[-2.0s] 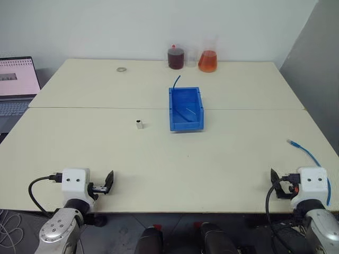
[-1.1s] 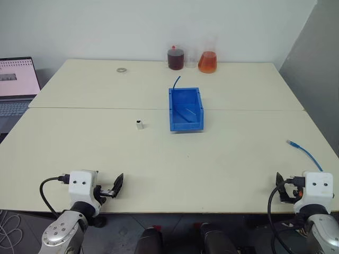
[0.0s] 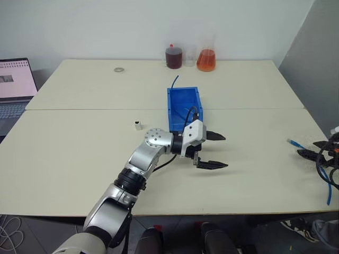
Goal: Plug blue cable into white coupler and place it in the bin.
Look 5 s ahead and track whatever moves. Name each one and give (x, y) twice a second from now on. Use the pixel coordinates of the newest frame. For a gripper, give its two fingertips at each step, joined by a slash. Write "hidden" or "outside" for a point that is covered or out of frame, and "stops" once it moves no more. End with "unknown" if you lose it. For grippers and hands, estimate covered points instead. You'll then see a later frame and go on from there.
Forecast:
blue network cable: (318, 166) (318, 166) (316, 167) (253, 165) (190, 161) (186, 162) (186, 162) (186, 162) (186, 162) (187, 164) (222, 82)
left gripper: (226, 139)/(228, 165) (219, 140)/(224, 166) (221, 139)/(226, 165) (163, 146)/(176, 168) (120, 182)/(145, 187) (122, 171)/(145, 179) (124, 160)/(146, 171) (141, 158)/(151, 172) (153, 159)/(154, 171) (152, 162)/(153, 167) (177, 104)/(181, 107)
right gripper: (297, 151)/(313, 143) (300, 159)/(309, 155) (305, 158)/(307, 156) (237, 153)/(239, 151) (172, 156)/(173, 154) (172, 164)/(174, 153) (175, 169)/(180, 148) (191, 162)/(198, 143) (204, 156)/(213, 138) (207, 156)/(216, 137) (195, 136)/(207, 123)

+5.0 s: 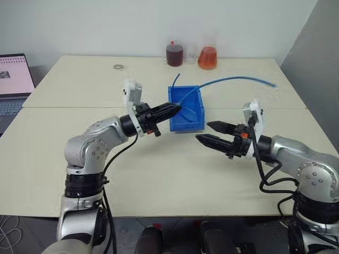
blue network cable: (222, 82) (240, 91) (240, 97) (241, 102) (240, 97) (238, 91) (237, 85) (238, 85) (240, 84) stops
left gripper: (177, 104)/(181, 107) (188, 116)/(191, 118) (190, 119)/(192, 121) (192, 121)/(194, 123) (188, 119)/(191, 122) (161, 122)/(173, 126) (118, 125)/(145, 126) (129, 125)/(152, 126) (132, 123)/(155, 123) (139, 124)/(148, 125) (141, 128)/(148, 132)
right gripper: (195, 136)/(207, 123) (191, 116)/(198, 111) (191, 116)/(196, 113) (191, 116)/(195, 114) (192, 112)/(196, 109) (193, 105)/(197, 103) (192, 99)/(195, 97) (193, 101)/(197, 98) (194, 100)/(198, 97) stops

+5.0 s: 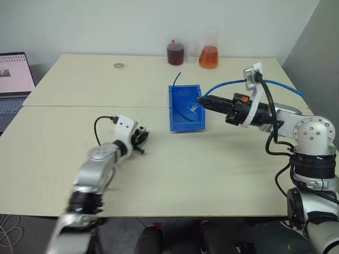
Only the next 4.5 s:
blue network cable: (242, 84) (231, 107) (221, 127) (212, 136) (211, 136) (210, 136) (208, 136) (209, 126) (215, 100) (221, 73)
white coupler: (142, 129) (177, 159) (178, 167) (179, 167) (180, 167) (179, 166) (178, 165) (180, 155) (185, 128) (190, 102)
left gripper: (141, 128)/(148, 132) (182, 158)/(184, 165) (183, 166)/(184, 175) (184, 165)/(185, 173) (184, 165)/(185, 173) (183, 164)/(185, 172) (183, 163)/(184, 171) (178, 156)/(182, 165) (167, 137)/(178, 148) (156, 118)/(174, 131)
right gripper: (197, 99)/(200, 97) (186, 137)/(189, 133) (182, 156)/(183, 151) (177, 162)/(178, 157) (177, 162)/(178, 158) (177, 162)/(178, 157) (175, 162)/(176, 158) (177, 151)/(178, 147) (183, 122)/(186, 119) (189, 93)/(193, 90)

